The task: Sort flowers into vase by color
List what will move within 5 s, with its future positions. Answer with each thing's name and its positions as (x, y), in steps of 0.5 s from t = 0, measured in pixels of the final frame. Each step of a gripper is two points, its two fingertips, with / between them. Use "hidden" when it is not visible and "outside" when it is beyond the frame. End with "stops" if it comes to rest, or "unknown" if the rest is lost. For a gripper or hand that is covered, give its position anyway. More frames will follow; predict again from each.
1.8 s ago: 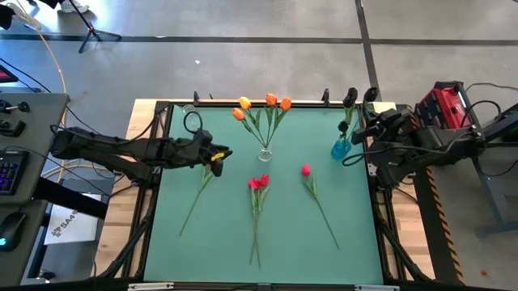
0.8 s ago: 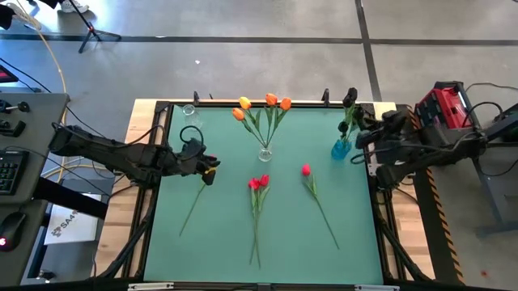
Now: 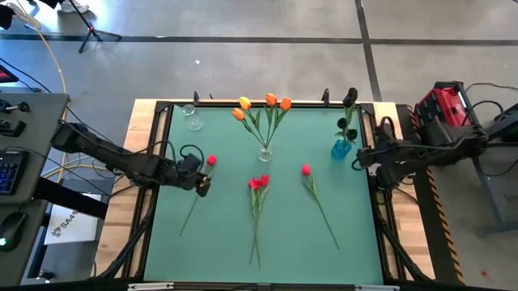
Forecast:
red tulip: (199, 191) (200, 190) (201, 190) (202, 189) (204, 179) (202, 142) (192, 98) (179, 76) (181, 74) (180, 76) (181, 81)
robot's left gripper: (208, 178)/(211, 180) (205, 169)/(208, 170) (211, 166)/(214, 167) (213, 169)/(214, 170) (220, 161)/(221, 161) (207, 118)/(207, 118) (187, 74)/(187, 74) (171, 49)/(171, 49) (174, 48)/(174, 48) (177, 58)/(181, 58) (172, 59)/(181, 60)
robot's right gripper: (357, 155)/(363, 154) (356, 176)/(361, 175) (352, 175)/(358, 173) (351, 172)/(357, 170) (352, 176)/(359, 174) (350, 168)/(356, 167) (345, 163)/(352, 161) stops

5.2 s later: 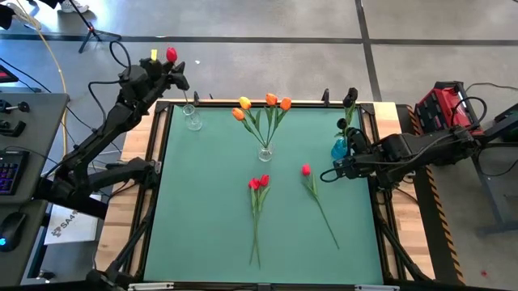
red tulip: (181, 82) (184, 89) (186, 95) (190, 98) (193, 100) stops
red tulip: (318, 201) (318, 201) (318, 201) (318, 201) (318, 201) (311, 204) (304, 207) (292, 203) (276, 186) (272, 175) (270, 168)
robot's left gripper: (175, 61)/(184, 63) (179, 74)/(187, 76) (178, 84)/(187, 85) (169, 73)/(178, 76) (174, 83)/(182, 86) (185, 106)/(190, 110) (199, 130)/(202, 132) (210, 143)/(212, 146) (222, 143)/(222, 148) (242, 146)/(241, 152) (261, 155)/(259, 162)
robot's right gripper: (344, 161)/(350, 159) (340, 177)/(345, 174) (333, 182)/(339, 178) (319, 201)/(325, 197) (312, 198)/(318, 195) (313, 204)/(318, 200) (311, 209)/(311, 209) (291, 208)/(291, 208) (278, 190)/(278, 190) (274, 178)/(274, 178) (272, 170)/(272, 170)

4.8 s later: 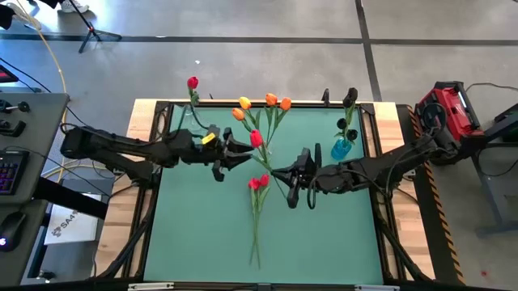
red tulip: (270, 171) (270, 165) (271, 164) (270, 161) (271, 179) (273, 187) (274, 188) (270, 180) (264, 159) (258, 158) (258, 161)
robot's left gripper: (254, 150)/(253, 156) (264, 150)/(264, 156) (262, 149)/(261, 154) (260, 151)/(260, 157) (251, 146)/(250, 154) (249, 158)/(249, 165) (242, 158)/(244, 163) (235, 153)/(238, 158) (226, 139)/(227, 143) (237, 141)/(236, 149) (241, 142)/(240, 148)
robot's right gripper: (272, 173)/(272, 173) (272, 171)/(272, 171) (275, 167)/(275, 167) (274, 166)/(274, 166) (281, 151)/(281, 151) (276, 183)/(277, 181) (275, 196)/(279, 189) (273, 188)/(273, 188) (268, 160)/(269, 160) (262, 165)/(262, 165) (262, 167)/(262, 167)

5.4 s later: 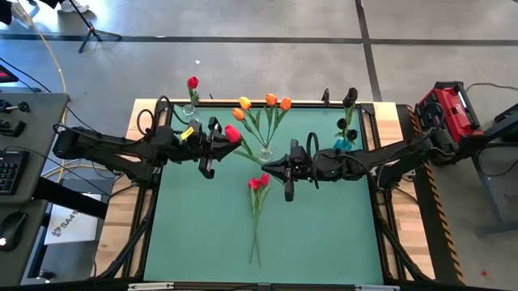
red tulip: (258, 161) (240, 152) (203, 121) (173, 95) (177, 86) (183, 91) (189, 92) stops
robot's left gripper: (241, 140)/(241, 141) (229, 134)/(229, 134) (176, 95)/(176, 95) (161, 72)/(161, 72) (170, 64)/(170, 64) (179, 73)/(180, 73) (176, 79)/(182, 79) (161, 76)/(168, 78) (162, 90)/(167, 93) (172, 103)/(177, 106) (175, 107)/(179, 110)
robot's right gripper: (263, 168)/(263, 168) (271, 162)/(273, 157) (292, 144)/(296, 139) (291, 135)/(295, 130) (291, 134)/(295, 129) (292, 134)/(295, 130) (292, 135)/(296, 131) (279, 163)/(284, 161) (261, 185)/(266, 184) (261, 187)/(266, 186) (259, 192)/(263, 191)

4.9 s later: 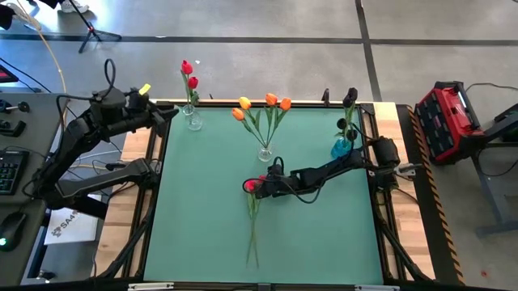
red tulip: (256, 214) (259, 202) (261, 187) (259, 169) (258, 167) (255, 164) (253, 161) (233, 144) (188, 107) (174, 96) (174, 87)
robot's left gripper: (175, 107)/(179, 110) (177, 111)/(181, 114) (188, 122)/(190, 126) (211, 143)/(211, 149) (243, 160)/(242, 170) (260, 163)/(259, 172) (262, 164)/(262, 167) (246, 142)/(246, 142) (189, 99)/(189, 99) (172, 89)/(172, 90) (175, 80)/(175, 80)
robot's right gripper: (258, 192)/(263, 191) (258, 187)/(258, 187) (258, 160)/(258, 160) (260, 151)/(260, 151) (262, 147)/(262, 147) (261, 151)/(261, 151) (261, 152)/(261, 152) (262, 152)/(264, 145) (267, 163)/(270, 157) stops

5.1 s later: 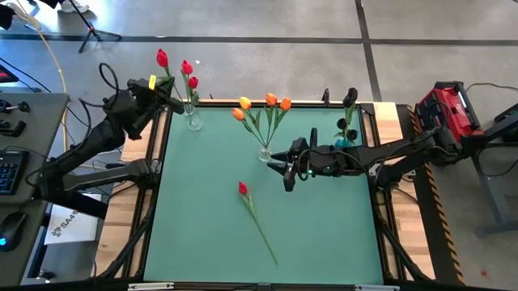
red tulip: (174, 85) (176, 78) (176, 85) (179, 89) (181, 95) stops
red tulip: (256, 218) (256, 218) (256, 218) (256, 218) (256, 218) (256, 218) (256, 218) (255, 218) (253, 217) (245, 197) (231, 173)
robot's left gripper: (173, 77)/(173, 77) (174, 68)/(174, 68) (174, 77)/(174, 77) (177, 81)/(177, 81) (178, 90)/(182, 91) (172, 95)/(180, 97) (161, 94)/(166, 96) (158, 108)/(161, 111) (159, 110)/(162, 112) (166, 128)/(167, 131) (163, 132)/(163, 135)
robot's right gripper: (268, 164)/(271, 157) (268, 159)/(272, 153) (268, 157)/(272, 151) (268, 153)/(272, 147) (271, 168)/(274, 163) (268, 185)/(273, 182) (256, 202)/(260, 199) (247, 209)/(251, 204) (249, 204)/(250, 204) (238, 190)/(238, 190) (226, 164)/(226, 163)

